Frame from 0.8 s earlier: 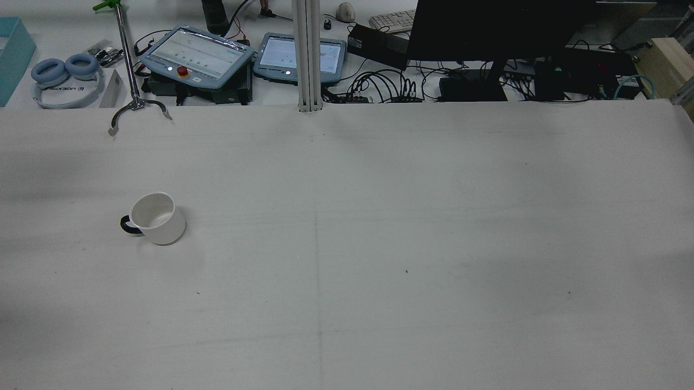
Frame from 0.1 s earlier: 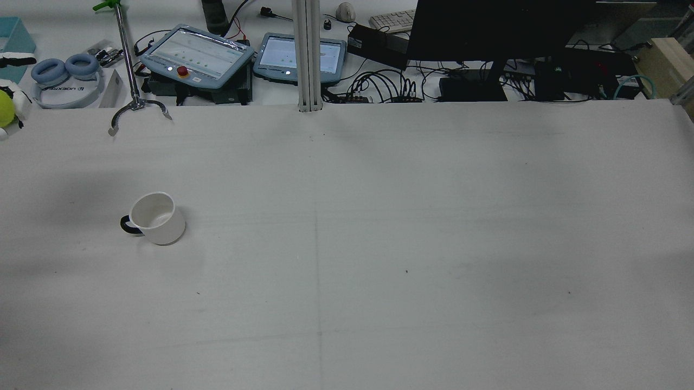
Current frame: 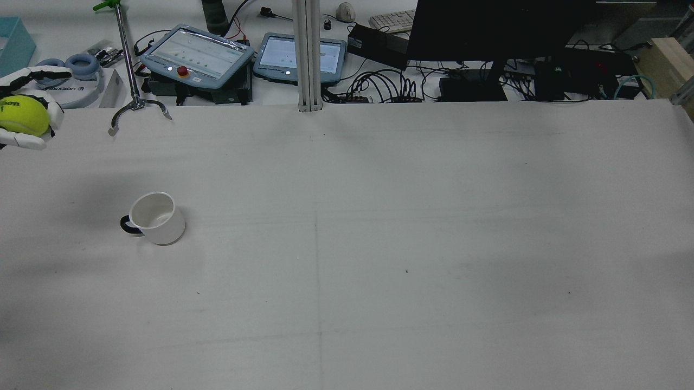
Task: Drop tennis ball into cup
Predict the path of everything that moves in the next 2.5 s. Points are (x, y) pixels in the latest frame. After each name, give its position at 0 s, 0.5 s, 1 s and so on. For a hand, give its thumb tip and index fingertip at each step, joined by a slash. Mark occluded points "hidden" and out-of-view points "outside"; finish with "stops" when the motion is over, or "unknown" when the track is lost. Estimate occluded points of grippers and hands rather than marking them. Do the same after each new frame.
yellow tennis ball: (22, 117) (76, 145) (107, 168) (125, 174) (140, 186) (154, 211)
black and white robot hand: (43, 144)/(71, 74) (94, 174)/(121, 107) (123, 196)/(150, 131) (144, 200)/(167, 138) (152, 196)/(170, 136) (150, 189)/(167, 129)

